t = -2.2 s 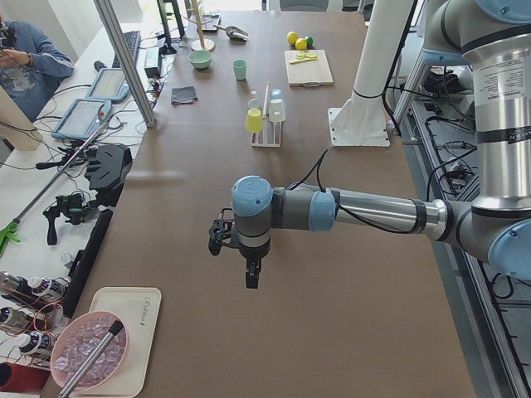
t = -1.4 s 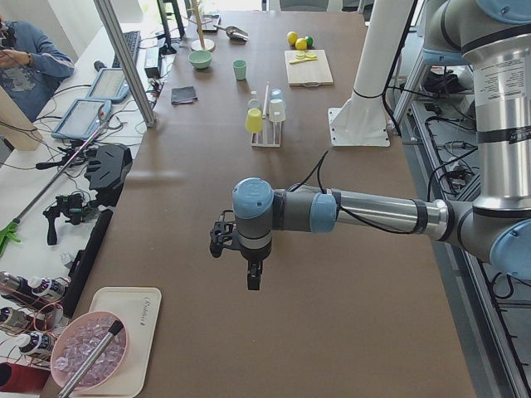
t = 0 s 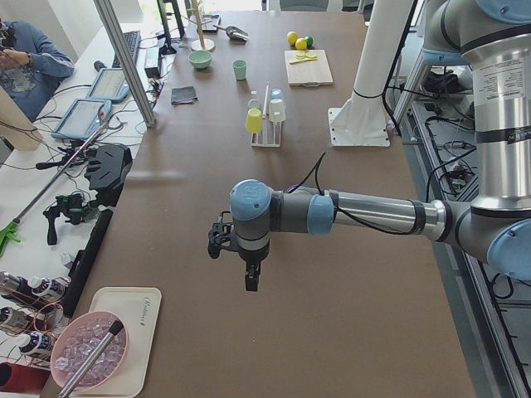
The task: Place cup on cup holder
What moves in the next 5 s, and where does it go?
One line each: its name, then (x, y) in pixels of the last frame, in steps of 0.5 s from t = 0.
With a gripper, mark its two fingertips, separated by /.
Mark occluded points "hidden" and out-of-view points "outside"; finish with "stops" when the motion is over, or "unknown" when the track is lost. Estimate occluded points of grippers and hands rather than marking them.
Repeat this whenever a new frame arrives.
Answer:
robot's left gripper: (253, 287)/(257, 257) (253, 286)/(257, 257) (253, 286)/(257, 257) (253, 286)/(257, 257) (252, 285)/(256, 256) (252, 286)/(256, 256) (238, 278)/(244, 250) (220, 259)/(226, 234) (224, 221)/(233, 202) (237, 192)/(248, 175) (244, 191)/(258, 176)
robot's right gripper: (264, 5)/outside (264, 5)/outside (263, 6)/outside (262, 6)/(265, 0) (258, 7)/(260, 0) (247, 16)/(249, 9) (238, 25)/(240, 18) (221, 32)/(223, 25) (220, 58)/(221, 50) (221, 69)/(220, 60) (222, 75)/(220, 67)

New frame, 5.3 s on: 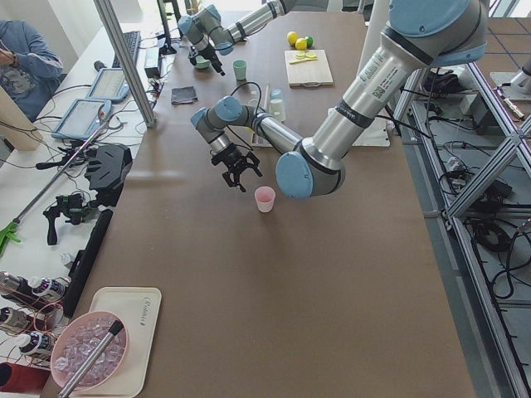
pink cup: (265, 199) (265, 199) (265, 199) (265, 200) (265, 201) (266, 201) (267, 200) (269, 199) (267, 182) (262, 153) (265, 131)
green cup: (240, 70) (240, 70) (240, 70) (240, 70) (240, 70) (241, 70) (241, 70) (241, 70) (240, 68) (235, 61) (231, 55)
robot's left gripper: (246, 192)/(261, 178) (250, 197)/(265, 183) (250, 202)/(265, 189) (254, 206)/(270, 192) (258, 210)/(272, 197) (262, 211)/(275, 199) (263, 213)/(274, 202) (265, 211)/(276, 199) (260, 189)/(272, 179) (253, 162)/(266, 155) (262, 135)/(275, 130)
robot's right gripper: (223, 77)/(221, 68) (228, 77)/(225, 68) (233, 79)/(231, 71) (237, 82)/(234, 74) (239, 82)/(235, 74) (240, 82)/(236, 73) (241, 81)/(238, 72) (243, 80)/(239, 72) (243, 79)/(240, 73) (239, 73)/(236, 68) (231, 64)/(228, 59)

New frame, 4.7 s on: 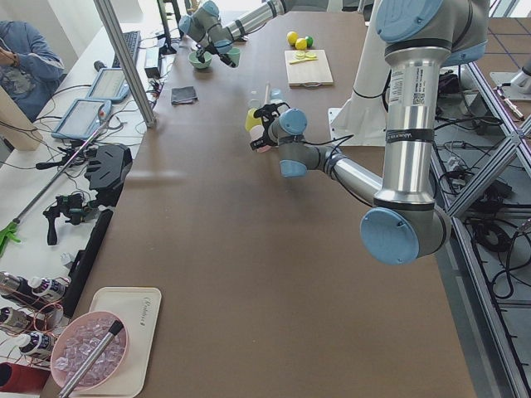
pink cup: (260, 138) (270, 123) (281, 107) (281, 99) (279, 96) (277, 99) (272, 101) (272, 109) (274, 119) stops
green cup: (233, 57) (228, 53) (223, 50) (218, 52) (219, 57) (225, 62) (237, 71) (245, 79) (250, 84) (250, 86) (250, 88)
robot's left gripper: (255, 147)/(268, 141) (268, 125)/(281, 120) (278, 117)/(290, 111) (276, 107)/(286, 99) (274, 107)/(284, 99) (272, 108)/(282, 100) (267, 111)/(276, 103) (266, 112)/(275, 103) (266, 115)/(278, 102) (268, 108)/(281, 93) (250, 130)/(265, 116)
robot's right gripper: (234, 68)/(232, 62) (228, 63)/(225, 58) (222, 60)/(219, 54) (212, 60)/(208, 56) (210, 61)/(206, 59) (216, 61)/(209, 62) (235, 71)/(226, 72) (244, 80)/(234, 80) (250, 84)/(239, 85) (249, 88)/(239, 89) (249, 90)/(239, 91)

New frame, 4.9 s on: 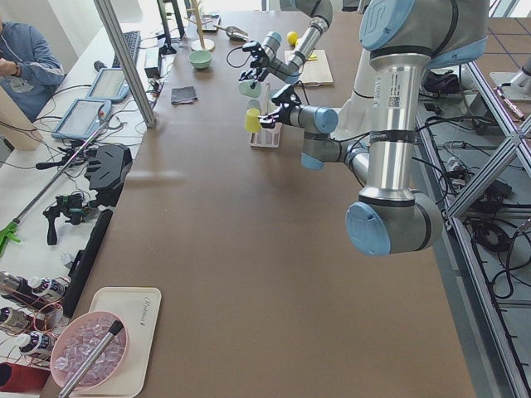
robot's left gripper: (257, 120)/(272, 106) (232, 173)/(243, 155) (228, 234)/(232, 210) (245, 283)/(248, 253) (259, 297)/(260, 266) (265, 306)/(263, 273) (264, 306)/(262, 273) (261, 303)/(260, 271) stops
robot's right gripper: (249, 89)/(239, 90) (249, 91)/(239, 92) (249, 91)/(238, 92) (249, 89)/(239, 90) (251, 88)/(241, 89) (253, 87)/(240, 89) (247, 80)/(233, 81) (212, 59)/(201, 56) (197, 48)/(194, 42) (217, 49)/(218, 41) (240, 53)/(244, 44)

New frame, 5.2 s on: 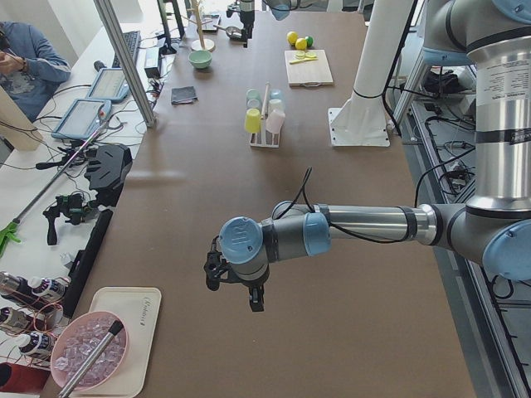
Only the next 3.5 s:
robot's right gripper: (244, 50)/(248, 41) (257, 38)/(259, 29) (267, 19)/(266, 11) (270, 9)/(270, 2) stops

